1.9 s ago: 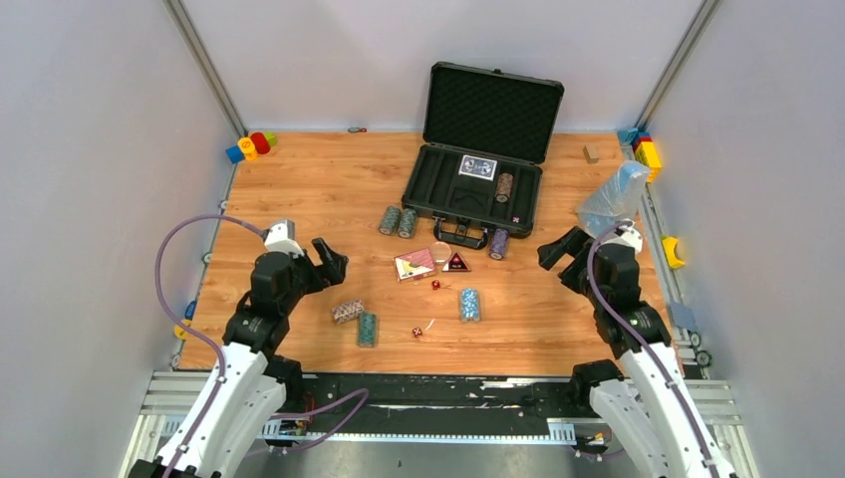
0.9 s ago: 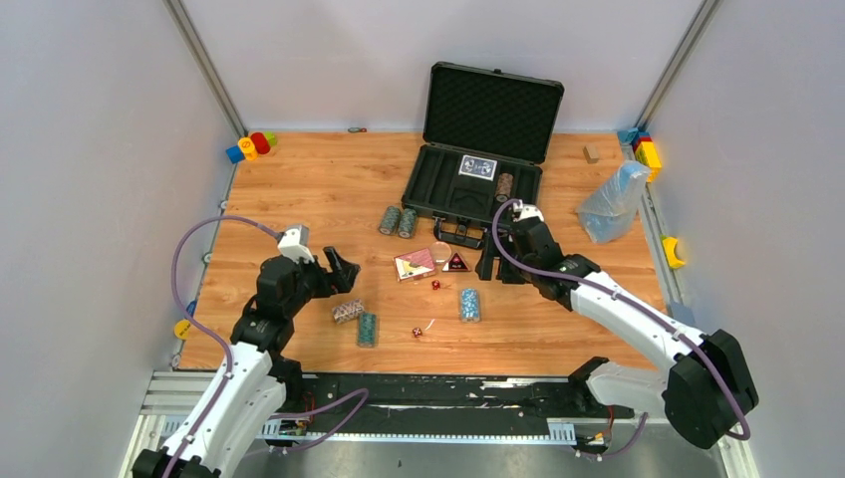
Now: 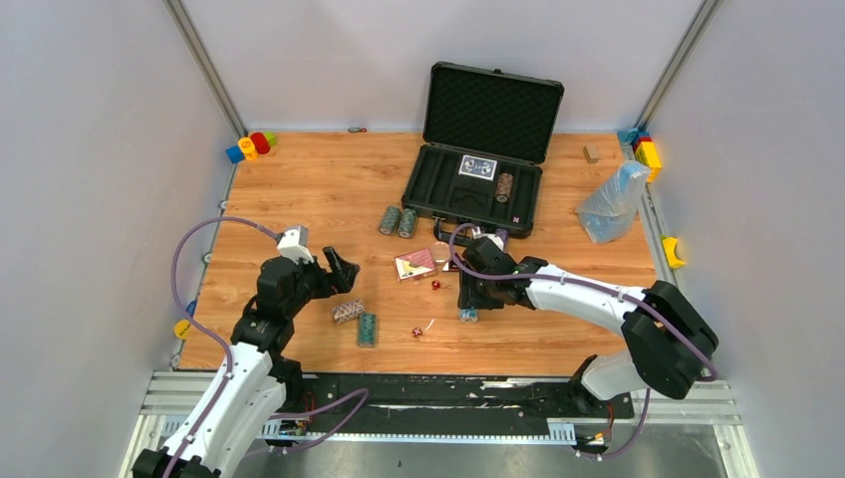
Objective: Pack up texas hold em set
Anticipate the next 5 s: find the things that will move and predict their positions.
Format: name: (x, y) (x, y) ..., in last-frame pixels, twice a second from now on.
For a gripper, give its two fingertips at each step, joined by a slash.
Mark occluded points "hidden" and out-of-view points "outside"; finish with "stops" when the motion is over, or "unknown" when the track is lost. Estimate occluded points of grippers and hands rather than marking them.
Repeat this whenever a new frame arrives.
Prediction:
light blue chip stack: (469, 305) (459, 295) (455, 295) (462, 285) (493, 227) (511, 198) (503, 205) (500, 202) (501, 194) (502, 194) hidden
robot's right gripper: (460, 304)/(474, 304) (456, 277)/(466, 277) (448, 277)/(473, 275) (447, 300)/(461, 298) (506, 200)/(521, 204) (504, 191)/(518, 196) (494, 201)/(507, 206) (495, 203)/(507, 209) (497, 188)/(509, 195) (500, 178)/(521, 186) (507, 202)/(508, 202)

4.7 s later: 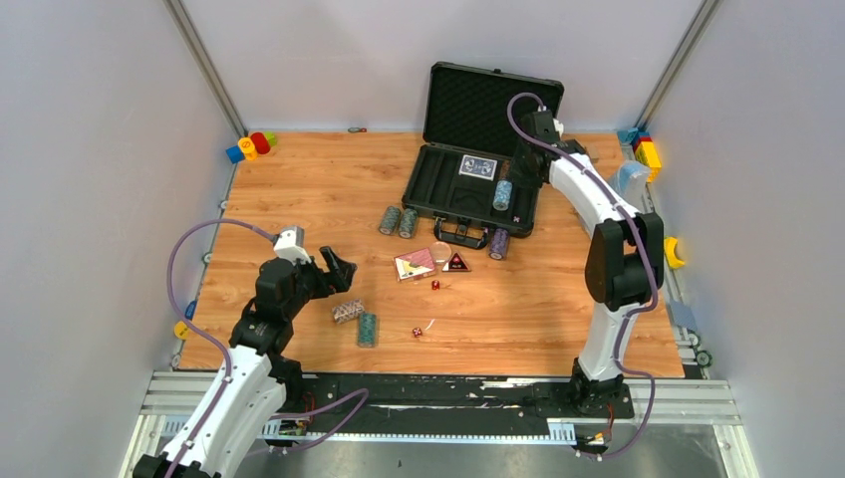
purple chip stack: (499, 243) (499, 243) (499, 243) (499, 243) (499, 243) (499, 243) (499, 243) (499, 243) (505, 238) (529, 190) (526, 188)
robot's right gripper: (512, 178)/(519, 181) (500, 214)/(500, 214) (500, 202)/(502, 202) (481, 229)/(508, 233) (485, 245)/(514, 252) (484, 252)/(513, 260) (484, 252)/(506, 260) (494, 237)/(507, 243) (501, 231)/(513, 237) (526, 178)/(539, 183) (523, 181)/(535, 184)

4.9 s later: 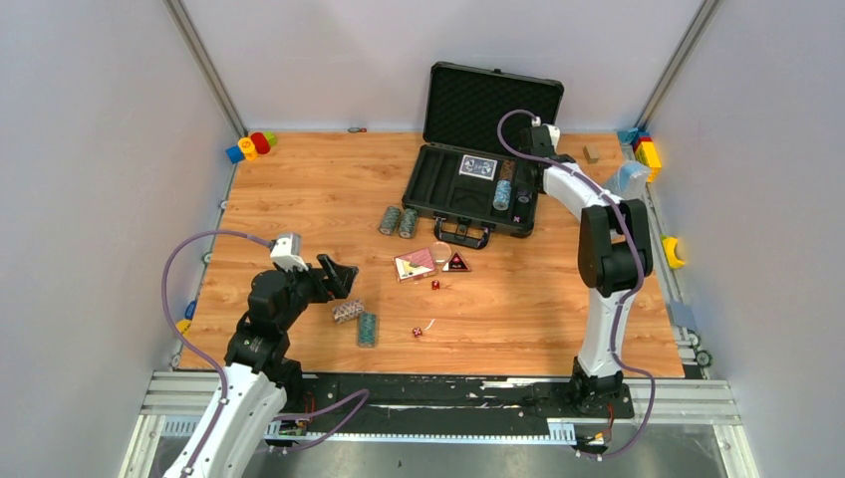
red card deck: (415, 264) (415, 264) (415, 264) (415, 264) (415, 264) (415, 264) (415, 264) (415, 264) (415, 264) (415, 264) (419, 235)
robot's left gripper: (326, 271)/(356, 268) (325, 271)/(355, 268) (325, 271)/(355, 268) (326, 275)/(357, 271) (341, 263)/(374, 258) (390, 268)/(424, 261) (400, 244)/(432, 261) (404, 242)/(422, 272) (410, 250)/(423, 279) (407, 258)/(415, 278) (423, 223)/(429, 247)
robot's right gripper: (522, 182)/(534, 184) (522, 170)/(538, 174) (520, 164)/(542, 169) (476, 213)/(498, 214) (468, 246)/(502, 245) (483, 241)/(515, 245) (480, 242)/(511, 244) (489, 240)/(518, 241) stops

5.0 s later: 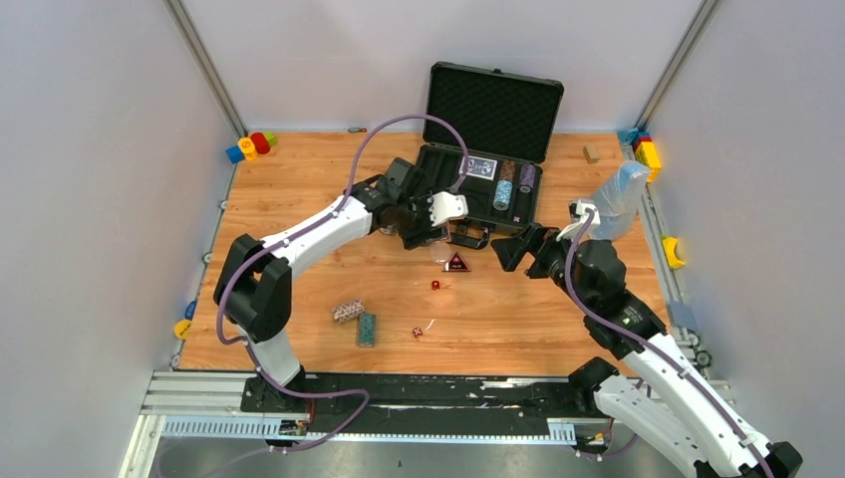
red card deck: (420, 232) hidden (462, 199) stops
robot's left gripper: (424, 219)/(429, 245) (452, 174)/(450, 200) (463, 183)/(458, 207) (471, 179)/(462, 211) (463, 163)/(471, 198) (445, 151)/(469, 161) (449, 176)/(465, 180) (455, 190)/(463, 191) (455, 194)/(464, 194) (420, 196)/(454, 203) (372, 209)/(398, 212)
robot's right gripper: (494, 241)/(523, 242) (504, 238)/(535, 241) (523, 233)/(554, 239) (525, 233)/(556, 240) (526, 235)/(557, 241) (523, 237)/(554, 243) (523, 238)/(553, 244) (523, 239)/(553, 245) (523, 240)/(552, 246) (494, 249)/(525, 253) (489, 253)/(519, 256)

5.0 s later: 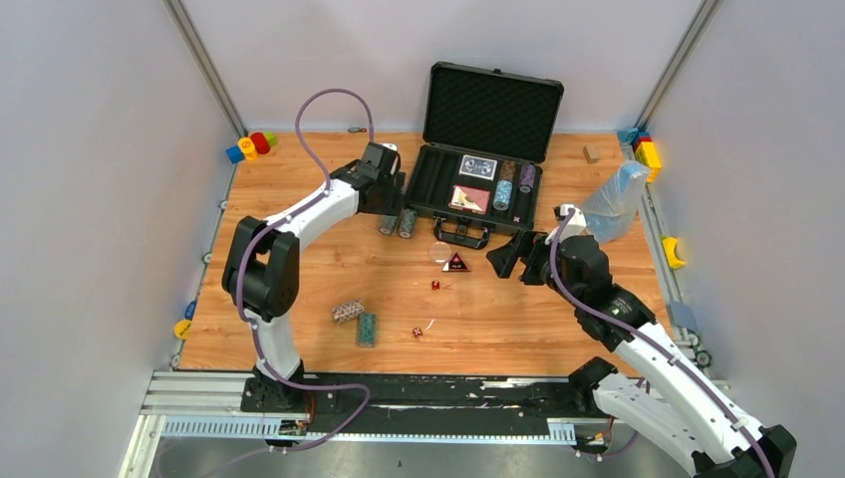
grey chip stack: (389, 221) (389, 212) (388, 203) (387, 194) (408, 172) (422, 166) (428, 163) stops
robot's left gripper: (371, 209)/(397, 212) (379, 216)/(400, 218) (379, 221)/(395, 223) (381, 191)/(396, 192) (416, 160)/(431, 161) (420, 165)/(434, 166) (419, 153)/(443, 155) (406, 159)/(436, 161) (387, 182)/(421, 185) (391, 223)/(423, 227) (396, 228)/(424, 231)

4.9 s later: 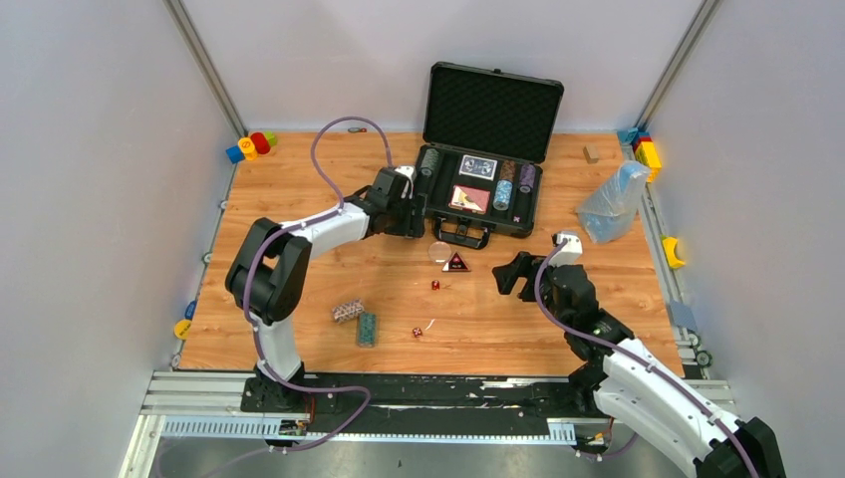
robot's left gripper: (397, 228)/(425, 231) (398, 219)/(416, 221) (390, 225)/(402, 226) (393, 211)/(402, 212) (405, 167)/(414, 168) (418, 166)/(427, 167) (396, 201)/(425, 203) (392, 229)/(416, 232) (396, 222)/(397, 222) (396, 203)/(397, 203) (394, 214)/(424, 218)

